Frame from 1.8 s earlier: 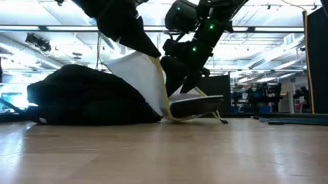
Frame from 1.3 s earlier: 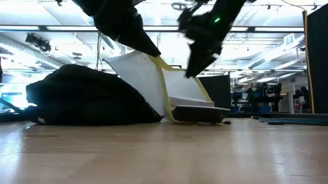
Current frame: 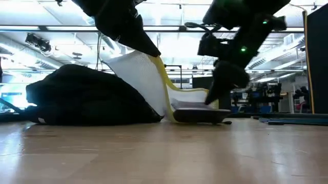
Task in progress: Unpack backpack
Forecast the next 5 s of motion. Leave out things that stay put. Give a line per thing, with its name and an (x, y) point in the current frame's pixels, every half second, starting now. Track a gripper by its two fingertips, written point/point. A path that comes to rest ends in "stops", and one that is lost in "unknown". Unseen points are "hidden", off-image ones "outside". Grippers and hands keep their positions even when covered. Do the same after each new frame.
white mesh pouch with yellow zipper: (158, 88) (158, 87) (158, 88) (158, 88) (159, 88) (161, 88) (163, 88) (169, 83) (172, 83) (170, 88) (171, 89)
black desk calculator: (202, 116) (202, 116) (202, 116) (202, 116) (203, 116) (203, 116) (203, 116) (210, 101) (223, 107) (244, 117) (257, 115)
flat clear box with pink contents: (194, 105) (186, 104) (189, 104) (193, 105) (196, 105) (198, 105) (200, 104) (204, 91) (211, 95) hidden hidden
left gripper: (158, 57)/(161, 54) (158, 57)/(161, 54) (158, 57)/(161, 54) (158, 57)/(161, 54) (158, 56)/(161, 53) (158, 56)/(161, 53) (159, 55)/(161, 52) (163, 49)/(166, 45) (164, 48)/(167, 44) (161, 52)/(164, 48) (161, 52)/(163, 49)
right gripper: (206, 105)/(209, 103) (199, 95)/(202, 94) (210, 107)/(211, 104) (222, 119)/(221, 114) (227, 122)/(225, 116) (227, 119)/(226, 114) (228, 117)/(227, 111) (233, 87)/(235, 84) (238, 94)/(235, 89) (242, 112)/(238, 110) outside

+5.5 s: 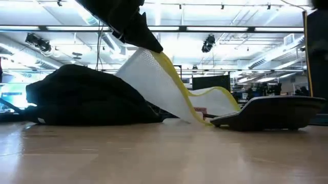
white mesh pouch with yellow zipper: (172, 90) (172, 90) (172, 90) (172, 90) (172, 90) (171, 91) (170, 91) (169, 91) (166, 91) (167, 90) (176, 83)
red patterned tape roll: (198, 111) (198, 111) (198, 111) (198, 111) (198, 111) (197, 111) (195, 111) (193, 111) (189, 111) (189, 111) (202, 111)
dark pen: (211, 117) (211, 117) (211, 117) (211, 117) (211, 117) (211, 116) (210, 116) (208, 116) (205, 116) (205, 114) (206, 105)
small white block: (196, 117) (196, 117) (196, 117) (196, 117) (196, 117) (196, 117) (193, 117) (192, 117) (189, 117) (188, 117) (196, 114)
right gripper: outside outside outside outside outside (254, 111)/(245, 107) (246, 118)/(237, 114) (246, 120)/(236, 116) (234, 120)/(229, 115) (228, 113)/(227, 110) (228, 72)/(228, 68)

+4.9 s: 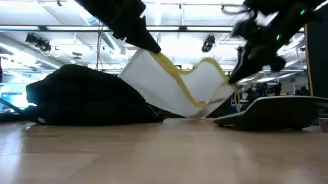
white mesh pouch with yellow zipper: (174, 85) (181, 74) (177, 71) (174, 68) (171, 68) (161, 68) stops
black desk calculator: (274, 113) (274, 113) (274, 113) (272, 114) (260, 117) (238, 116) (229, 115) (226, 114) (223, 114) stops
red patterned tape roll: (201, 111) (206, 110) (204, 111) (201, 111) (196, 111) (184, 110) (180, 110) stops
dark pen: (209, 104) (193, 108) (187, 106) (182, 105) (179, 104) (167, 103) (165, 102) (165, 102) (165, 102) (164, 101) (164, 100)
left gripper: (158, 53)/(161, 50) (155, 23)/(158, 19) (154, 18)/(156, 14) (153, 14)/(155, 10) stops
right gripper: (230, 84)/(229, 81) (222, 21)/(225, 17) (230, 58)/(228, 54) (237, 92)/(231, 85) (234, 104)/(227, 88) (214, 98)/(212, 84) (208, 91)/(209, 79) (202, 62)/(201, 54) (195, 33)/(192, 29) (209, 75)/(202, 68) (218, 98)/(209, 89)

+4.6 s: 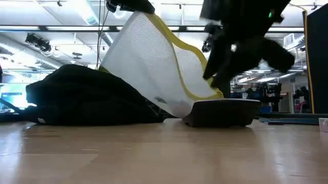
white mesh pouch with yellow zipper: (160, 69) (159, 68) (156, 68) (153, 66) (154, 67) (154, 63) (154, 60) (153, 60) (164, 60) (186, 63) (196, 68)
red patterned tape roll: (181, 109) (180, 109) (177, 109) (176, 107) (172, 109) (172, 108) (172, 105) (173, 105) (192, 97) (220, 86) (227, 89)
dark pen: (164, 101) (163, 99) (166, 93) (168, 91) (165, 90) (165, 87) (166, 84) (166, 83) (180, 84) (198, 87) (194, 95)
small white block: hidden hidden hidden hidden hidden hidden hidden hidden (199, 84) (222, 64) hidden
left gripper: (153, 14)/(155, 10) (152, 15)/(154, 11) (153, 14)/(155, 9) (152, 14)/(154, 10) (151, 14)/(153, 10) (153, 9)/(154, 5) (154, 4)/(156, 1) (154, 3)/(156, 0) (154, 8)/(156, 4) (156, 16)/(158, 12) (158, 24)/(160, 20)
right gripper: (213, 87)/(204, 79) (219, 100)/(210, 91) (210, 103)/(202, 96) (212, 101)/(210, 98) (229, 57)/(226, 55) (221, 88)/(219, 85) (206, 93)/(209, 81) (202, 94)/(203, 90) (211, 65)/(211, 62) (220, 24)/(220, 21) (227, 29)/(225, 26)

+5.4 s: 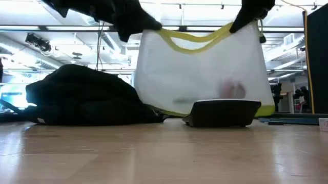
white mesh pouch with yellow zipper: (204, 73) (210, 73) (217, 66) (210, 57) (207, 51) (205, 69) (206, 79) (209, 77) (209, 78) (208, 79) (206, 79)
black desk calculator: (222, 113) (222, 113) (223, 113) (231, 114) (231, 114) (231, 114) (231, 114) (231, 114) (231, 114) (229, 113) (225, 106)
red patterned tape roll: (232, 91) (236, 97) (245, 97) (250, 89) (232, 76) (225, 97) (221, 109) hidden hidden hidden hidden
dark pen: (191, 101) (195, 106) (196, 108) (186, 97) (182, 81) (176, 102) (171, 115) stops
left gripper: (160, 30)/(162, 26) (173, 35)/(175, 31) (181, 28)/(183, 22) (188, 0)/(190, 0) (178, 2)/(180, 0) (171, 23)/(173, 20) (166, 36)/(168, 31) stops
right gripper: (232, 33)/(230, 30) (242, 34)/(239, 31) (257, 22)/(254, 19) (251, 5)/(249, 3) (228, 2)/(226, 0) (230, 27)/(227, 24) (229, 26)/(227, 23) (230, 26)/(225, 22) (240, 81)/(223, 76) (246, 118)/(231, 101) (241, 103)/(231, 93)

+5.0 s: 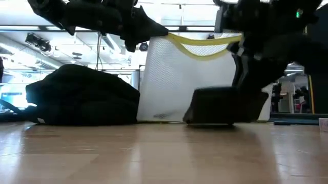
white mesh pouch with yellow zipper: (206, 79) (208, 78) (209, 78) (209, 77) (207, 77) (205, 77) (205, 77) (204, 76) (207, 76) (210, 75) (211, 74)
black desk calculator: (225, 106) (225, 35) (225, 10) (225, 15) (225, 19) (225, 22) (228, 26) (226, 28) (231, 35) (237, 42) (233, 56)
left gripper: (167, 35)/(169, 31) (167, 35)/(169, 31) (167, 33)/(169, 29) (167, 31)/(169, 27) (167, 29)/(169, 25) (168, 27)/(170, 23) (168, 27)/(170, 22) (168, 26)/(170, 22) stops
right gripper: (241, 103)/(231, 93) (243, 29)/(234, 27) outside outside outside outside outside outside outside (232, 23)/(225, 15) (227, 35)/(222, 28)

